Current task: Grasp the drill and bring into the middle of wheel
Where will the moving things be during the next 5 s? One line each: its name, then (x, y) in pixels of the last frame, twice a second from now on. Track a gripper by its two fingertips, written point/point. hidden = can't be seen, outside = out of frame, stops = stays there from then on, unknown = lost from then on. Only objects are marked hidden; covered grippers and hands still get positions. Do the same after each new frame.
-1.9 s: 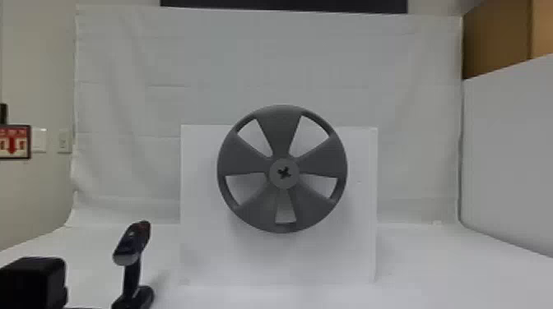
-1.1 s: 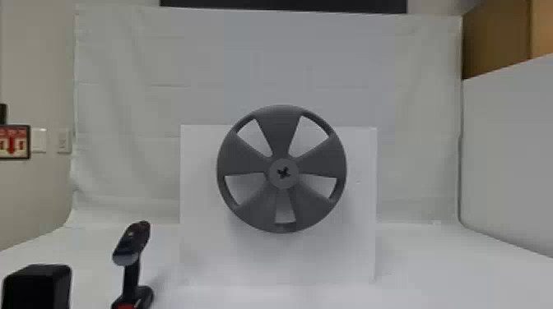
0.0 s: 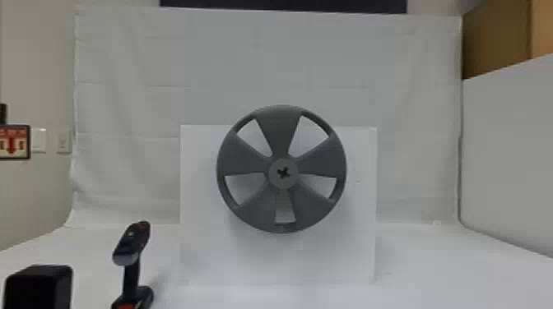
robot's left gripper: (77, 306)/(142, 307) (73, 302)/(139, 303) (97, 289)/(152, 290) (106, 281)/(156, 280) (107, 284)/(155, 282) (105, 283)/(153, 280) (111, 274)/(157, 272) (123, 272)/(150, 270) (128, 273)/(146, 272) (129, 276)/(141, 276) (125, 277)/(137, 276)

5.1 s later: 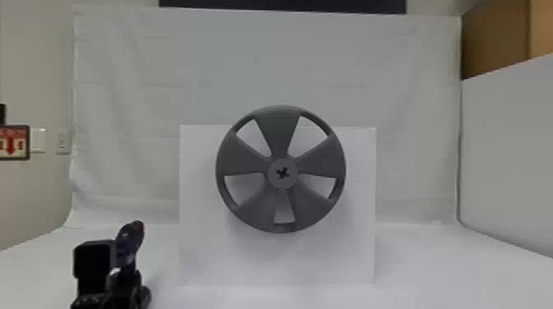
dark blue cordless drill: (130, 266) (118, 257) (129, 253) (170, 249) (215, 246) (245, 239) (267, 233) (275, 232) (272, 232) (271, 228) (275, 228)
robot's left gripper: (123, 277)/(135, 275) (112, 260)/(125, 259) (116, 263)/(131, 262) (172, 262)/(187, 262) (214, 256)/(228, 258) (238, 247)/(253, 250) (262, 237)/(276, 240) (269, 237)/(283, 239) (263, 234)/(276, 237) (263, 232)/(277, 234) (267, 232)/(280, 234)

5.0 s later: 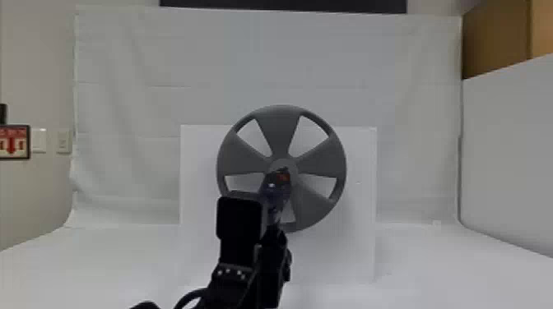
dark blue cordless drill: (275, 228) (272, 227) (271, 227) (271, 226) (271, 226) (270, 227) (268, 230) (237, 244) (200, 260) (177, 272) (176, 277)
robot's left gripper: (267, 232)/(280, 234) (263, 232)/(276, 234) (263, 231)/(276, 233) (263, 231)/(276, 233) (263, 230)/(276, 232) (263, 230)/(276, 233) (263, 233)/(276, 236) (240, 247)/(253, 249) (181, 271)/(195, 271) (173, 286)/(186, 286) (171, 291)/(185, 291)

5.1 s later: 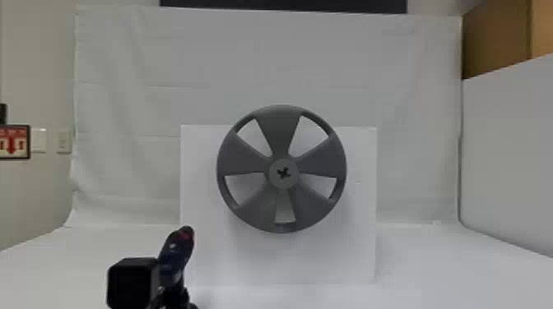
robot's left gripper: (171, 292)/(184, 292) (168, 293)/(181, 293) (154, 296)/(189, 296) (142, 300)/(201, 305) (127, 296)/(172, 307) (90, 300)/outside (50, 292)/(101, 299) (19, 276)/(86, 273) (35, 271)/(99, 269) (28, 273)/(92, 273) (9, 276)/(77, 275)

